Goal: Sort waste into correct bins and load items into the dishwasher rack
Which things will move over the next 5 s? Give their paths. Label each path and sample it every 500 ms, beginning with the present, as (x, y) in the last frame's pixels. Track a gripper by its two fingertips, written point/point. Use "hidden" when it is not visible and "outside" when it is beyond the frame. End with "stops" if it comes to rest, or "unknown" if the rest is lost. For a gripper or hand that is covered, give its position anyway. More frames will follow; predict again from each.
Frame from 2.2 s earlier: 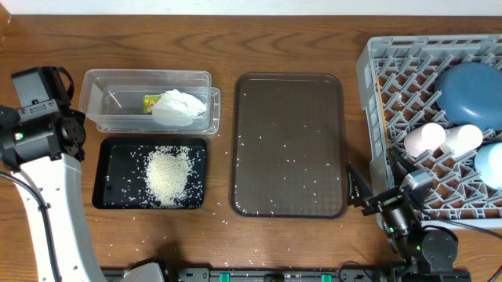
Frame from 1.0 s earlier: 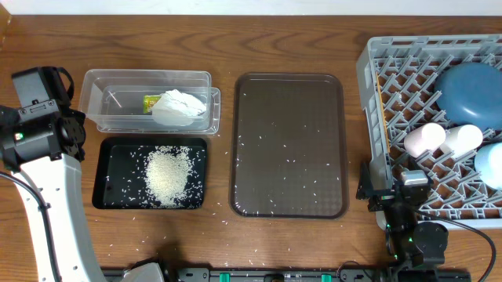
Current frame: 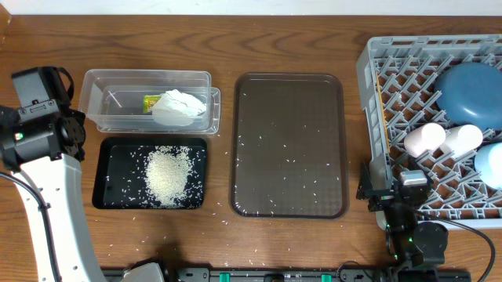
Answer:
robot's left gripper: (41, 166)/(57, 126) (40, 167)/(56, 126) (58, 212)/(78, 170) (121, 195)/(145, 163) (150, 194)/(174, 171) (157, 195)/(181, 176) (169, 173)/(193, 164) (151, 163)/(182, 159) (140, 157)/(173, 152) (141, 162)/(176, 159) (142, 161)/(178, 159)

